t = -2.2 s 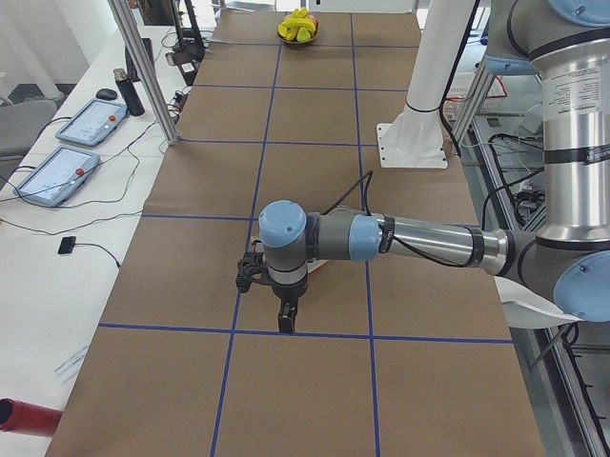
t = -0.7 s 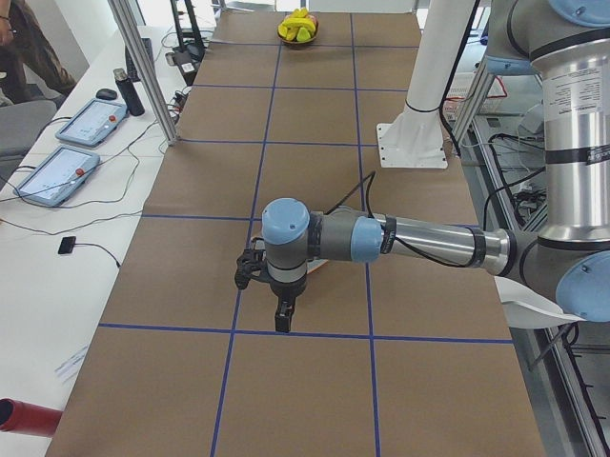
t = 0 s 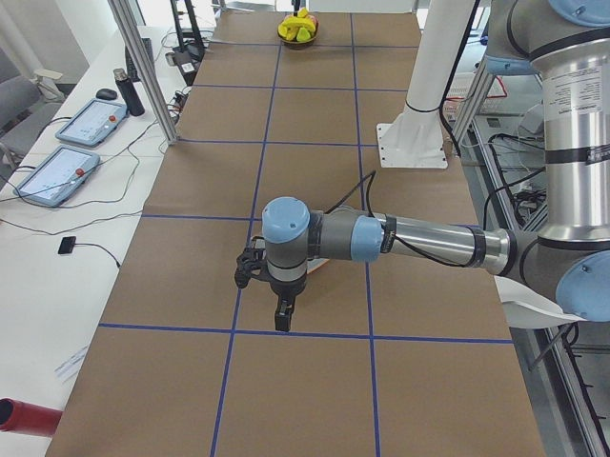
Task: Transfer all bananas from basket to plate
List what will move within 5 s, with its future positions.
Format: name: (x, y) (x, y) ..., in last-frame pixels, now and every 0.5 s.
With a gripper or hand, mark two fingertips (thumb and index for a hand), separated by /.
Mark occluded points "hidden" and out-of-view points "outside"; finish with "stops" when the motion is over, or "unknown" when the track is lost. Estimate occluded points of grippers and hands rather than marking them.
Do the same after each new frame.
yellow banana: (298, 22) (298, 22) (298, 22) (298, 22) (298, 22) (297, 22) (289, 21) (277, 21) (269, 25) (267, 40) (266, 55)
robot's left gripper: (286, 327)/(294, 294) (286, 327)/(294, 294) (285, 327)/(293, 294) (285, 326)/(293, 293) (285, 326)/(293, 293) (285, 326)/(294, 293) (284, 324)/(292, 291) (267, 305)/(280, 274) (237, 269)/(260, 245) (242, 233)/(264, 208) (249, 192)/(266, 166)
robot's right gripper: (295, 24)/(293, 14) (298, 31)/(295, 21) (300, 33)/(298, 23) (301, 34)/(299, 26) (300, 35)/(299, 30) (299, 34)/(297, 29) (294, 29)/(292, 24) (280, 27)/(279, 23) (267, 30)/(268, 27) (260, 44)/(262, 42) (262, 52)/(264, 52)

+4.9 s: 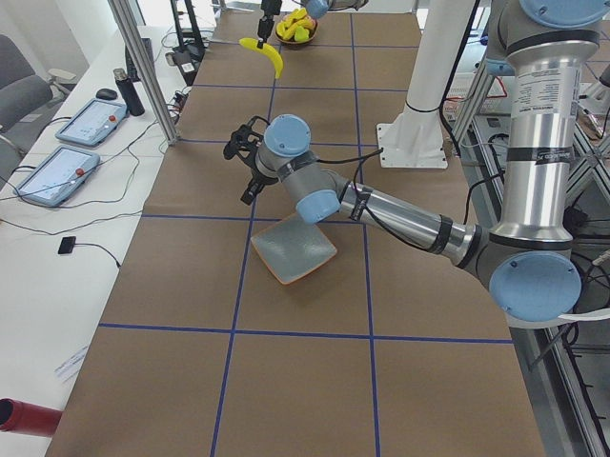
yellow banana: (266, 54) (266, 57) (267, 59) (274, 62) (281, 64) (287, 64) (293, 62) (298, 61) (299, 65) (297, 73) (301, 100)
robot's left gripper: (248, 197)/(267, 172) (251, 155)/(262, 128) (265, 124)/(275, 98) (287, 97)/(300, 74) (297, 88)/(311, 65) (305, 85)/(320, 63) (309, 84)/(324, 62) (313, 79)/(321, 67) (314, 79)/(321, 69) (313, 83)/(320, 73) (317, 105)/(323, 96)
robot's right gripper: (261, 51)/(263, 50) (265, 57)/(268, 58) (266, 57)/(270, 59) (272, 58)/(275, 60) (284, 62)/(286, 64) (297, 63)/(298, 66) (304, 64)/(304, 66) (307, 61)/(307, 63) (309, 60)/(308, 63) (305, 53)/(304, 58) (281, 49)/(282, 50)

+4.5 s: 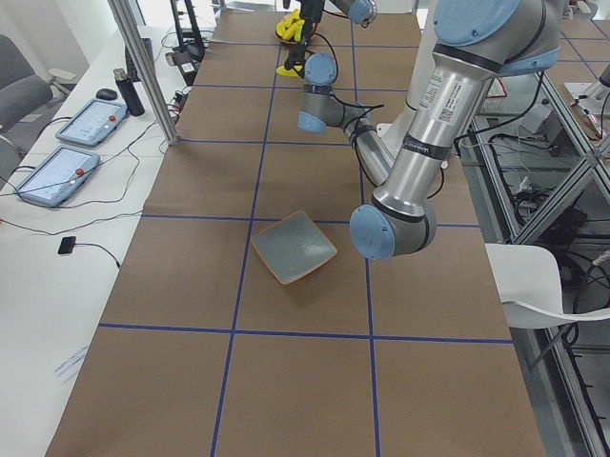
yellow banana: (297, 73) (301, 102) (304, 134) (306, 174) (305, 203) (297, 220) (289, 236) (288, 240) stops
robot's left gripper: (313, 84)/(320, 74) (317, 107)/(323, 97) (320, 142)/(324, 132) (324, 184)/(327, 173) (321, 209)/(323, 199) (306, 226)/(307, 216) (297, 240)/(298, 230) (290, 243)/(295, 222) (277, 240)/(285, 214) (273, 235)/(282, 210) (273, 233)/(282, 208)
robot's right gripper: (303, 52)/(303, 58) (279, 49)/(281, 50) (269, 44)/(268, 38) (275, 30)/(271, 22) (281, 19)/(275, 12) (281, 19)/(275, 12) (280, 19)/(275, 12) (281, 19)/(276, 12) (284, 19)/(279, 12) (289, 14)/(281, 7) (299, 16)/(289, 8)

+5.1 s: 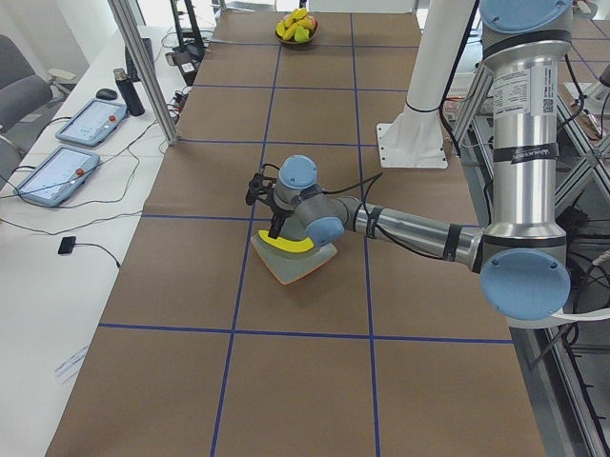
robot's right gripper: (300, 16)/(290, 8) (303, 20)/(294, 11) (305, 26)/(295, 17) (304, 28)/(296, 20) (302, 27)/(294, 20) (300, 26)/(291, 19) (301, 25)/(292, 19) (299, 25)/(294, 20) (297, 24)/(292, 19) (299, 18)/(294, 13) (300, 13)/(295, 8)

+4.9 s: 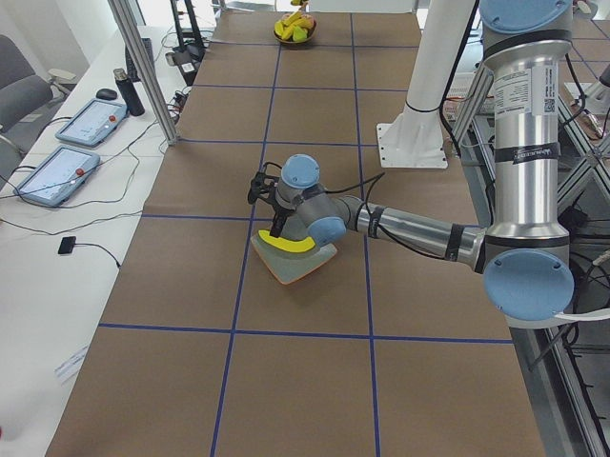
yellow banana: (294, 16) (286, 11) (278, 5) (274, 12) (272, 29) (278, 39) (289, 46) (301, 53) (312, 58) (317, 59) (319, 60)
red bottle: (0, 432) (10, 430) (19, 428) stops
robot's left gripper: (274, 231)/(284, 206) (274, 232)/(283, 206) (274, 231)/(283, 205) (266, 209)/(276, 184) (258, 157)/(266, 131) (273, 108)/(281, 82) (292, 87)/(304, 62) (305, 81)/(317, 57) (311, 77)/(324, 53) (315, 75)/(327, 52) (318, 74)/(329, 54)
robot's right gripper: (300, 14)/(295, 9) (289, 3)/outside outside (265, 14)/(262, 10) (264, 30)/(263, 28) (273, 42)/(274, 41) (288, 52)/(288, 53) (301, 56)/(300, 58) (310, 57)/(309, 59) (314, 57)/(313, 60) (317, 54)/(315, 57)

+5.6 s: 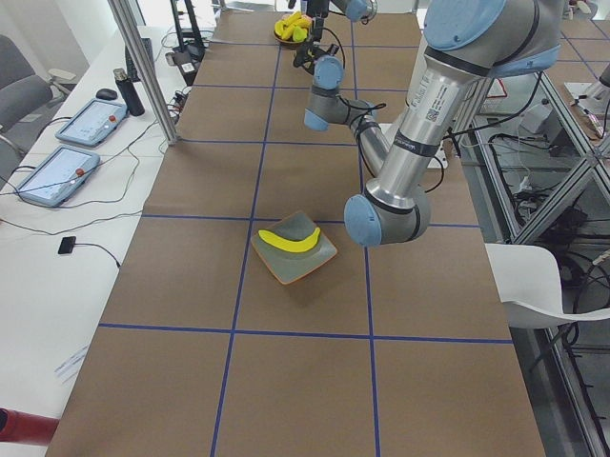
yellow banana: (319, 61) (317, 78) (315, 96) (303, 131) (298, 165) (297, 198) (293, 218) (289, 234) (285, 250) stops
human hand on the left: outside outside outside outside outside outside outside outside (6, 31)/(3, 48) (40, 47)/(37, 60) (86, 67)/(82, 77)
human hand on the right: outside outside (538, 281)/(527, 289) outside outside outside outside outside (58, 11)/(64, 13) (78, 21)/(84, 23) (103, 33)/(111, 35)
robot's left gripper: (321, 68)/(326, 59) (321, 71)/(326, 62) (320, 98)/(324, 90) (310, 137)/(313, 127) (298, 167)/(299, 157) (294, 199)/(294, 190) (298, 234)/(299, 225) (294, 253)/(295, 245) (281, 258)/(283, 249) (269, 259)/(276, 239) (263, 236)/(272, 215)
robot's right gripper: (317, 53)/(315, 56) (313, 41)/(308, 49) (286, 35)/(285, 40) (262, 38)/(263, 36) (266, 34)/(265, 28) (269, 25)/(267, 18) (271, 22)/(266, 13) stops

